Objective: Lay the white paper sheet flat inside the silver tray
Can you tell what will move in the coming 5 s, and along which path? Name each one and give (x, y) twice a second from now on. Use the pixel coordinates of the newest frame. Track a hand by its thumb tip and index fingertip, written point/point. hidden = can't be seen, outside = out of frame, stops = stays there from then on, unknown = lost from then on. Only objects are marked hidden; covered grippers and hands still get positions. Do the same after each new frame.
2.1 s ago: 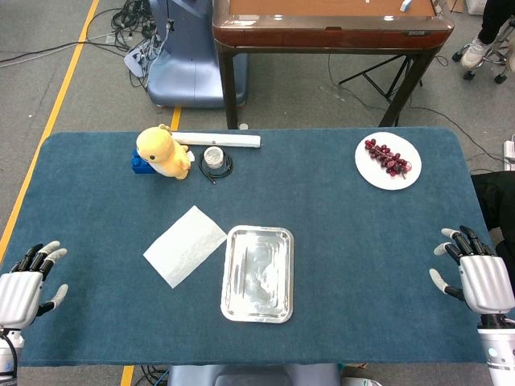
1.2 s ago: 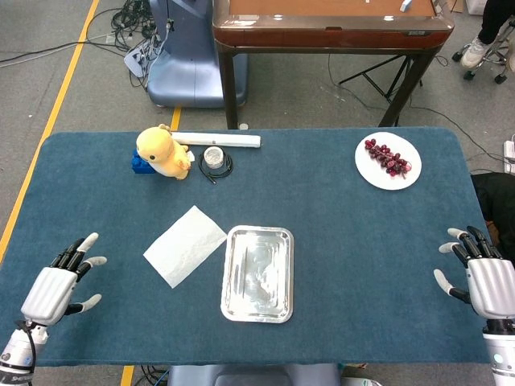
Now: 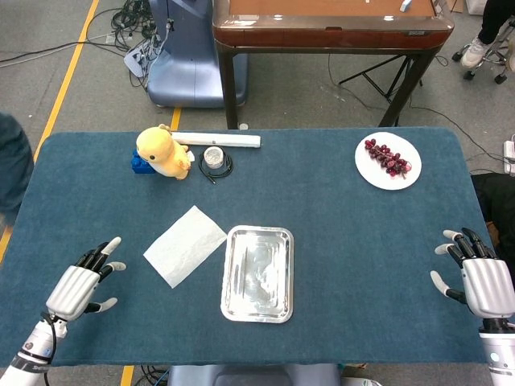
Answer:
left robot hand: (117, 299)/(126, 267) (133, 294)/(143, 263) (146, 290)/(157, 262) (152, 287)/(162, 263) (155, 284)/(163, 262) (157, 281)/(163, 262) (159, 277)/(163, 262) (163, 272)/(167, 262) (162, 268)/(166, 263) (162, 266)/(166, 262) (158, 259)/(160, 256)

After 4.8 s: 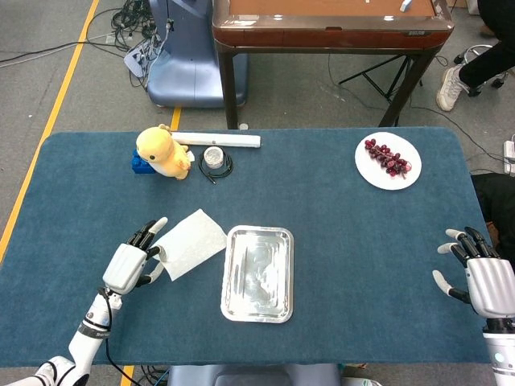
white paper sheet: (188, 244) (182, 242) (189, 244) (197, 250) (209, 256) (216, 261) (208, 261) (210, 266) (216, 272) (222, 278) (229, 284)
left robot hand: (162, 263)/(165, 260) (153, 253)/(155, 250) (162, 247)/(164, 244) (173, 244)/(176, 241) (189, 248)/(191, 244) (190, 255)/(193, 252) (181, 262)/(183, 260) (184, 275)/(186, 272) (191, 285)/(193, 281) (198, 294)/(201, 288) (205, 300)/(208, 295)
right robot hand: (434, 271)/(438, 251) (433, 271)/(437, 251) (432, 271)/(436, 251) (433, 271)/(436, 251) (434, 271)/(438, 251) (434, 271)/(438, 251) (434, 271)/(438, 251) (436, 270)/(440, 250) (439, 269)/(444, 249) (443, 268)/(449, 248) (445, 267)/(451, 247)

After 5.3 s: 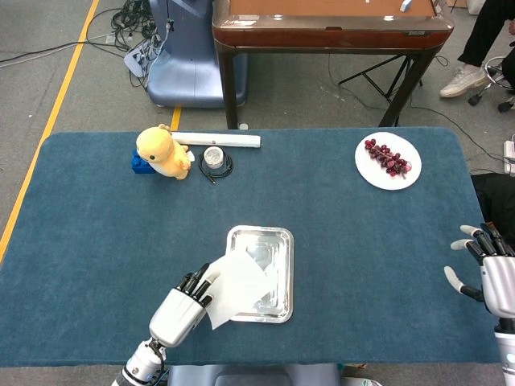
white paper sheet: (233, 287) (236, 289) (238, 293) (240, 297) (242, 296) (244, 294) (245, 294) (246, 295) (247, 293) (248, 285) (249, 280)
left robot hand: (209, 303)/(213, 298) (214, 306)/(218, 301) (218, 309)/(222, 303) (222, 310)/(228, 303) (229, 308)/(238, 299) (236, 306)/(247, 296) (242, 307)/(254, 297) (249, 310)/(261, 300) (252, 308)/(265, 298) (253, 299)/(266, 289) (258, 296)/(270, 285)

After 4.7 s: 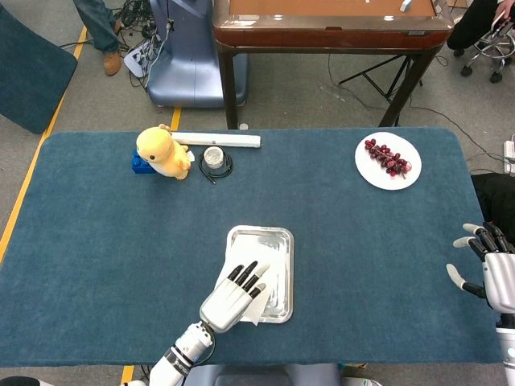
white paper sheet: (249, 281) (250, 280) (251, 276) (253, 275) (253, 274) stops
left robot hand: (253, 295)/(266, 285) (260, 296)/(272, 286) (264, 293)/(276, 282) (267, 293)/(278, 283) (269, 292)/(280, 281) (270, 293)/(282, 282) (270, 292)/(282, 281) (270, 289)/(283, 276) (268, 288)/(282, 271) (261, 284)/(276, 264) (247, 281)/(264, 258)

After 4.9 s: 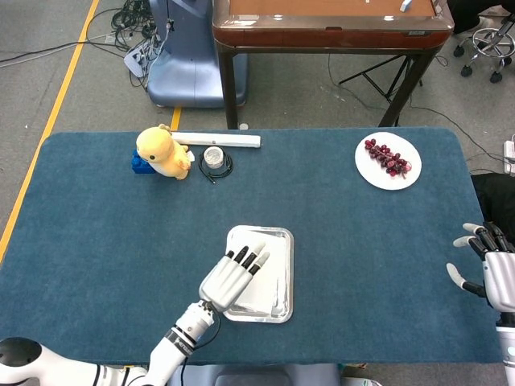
left robot hand: (250, 278)/(268, 253) (233, 290)/(247, 276) (229, 295)/(243, 281) (225, 299)/(240, 285) (225, 302)/(240, 289) (227, 305)/(243, 292) (229, 307)/(245, 295) (231, 310)/(245, 298) (234, 312)/(248, 300) (237, 312)/(253, 299) (236, 311)/(253, 298)
right robot hand: (447, 264)/(453, 244) (447, 264)/(452, 244) (448, 263)/(454, 244) (449, 262)/(455, 243) (450, 262)/(455, 243) (450, 262)/(456, 243) (451, 262)/(456, 243) (451, 261)/(458, 243) (452, 261)/(459, 242) (455, 261)/(462, 241) (457, 261)/(463, 241)

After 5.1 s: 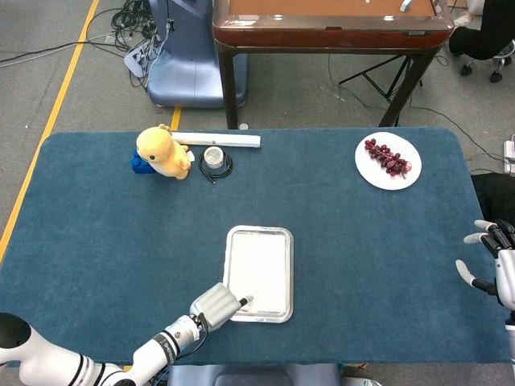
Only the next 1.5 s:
left robot hand: (235, 310)/(253, 298) (212, 302)/(235, 283) (158, 283)/(176, 257) (108, 280)/(117, 257)
right robot hand: (457, 261)/(463, 241) (454, 261)/(461, 242) (452, 262)/(459, 243) (448, 265)/(454, 245)

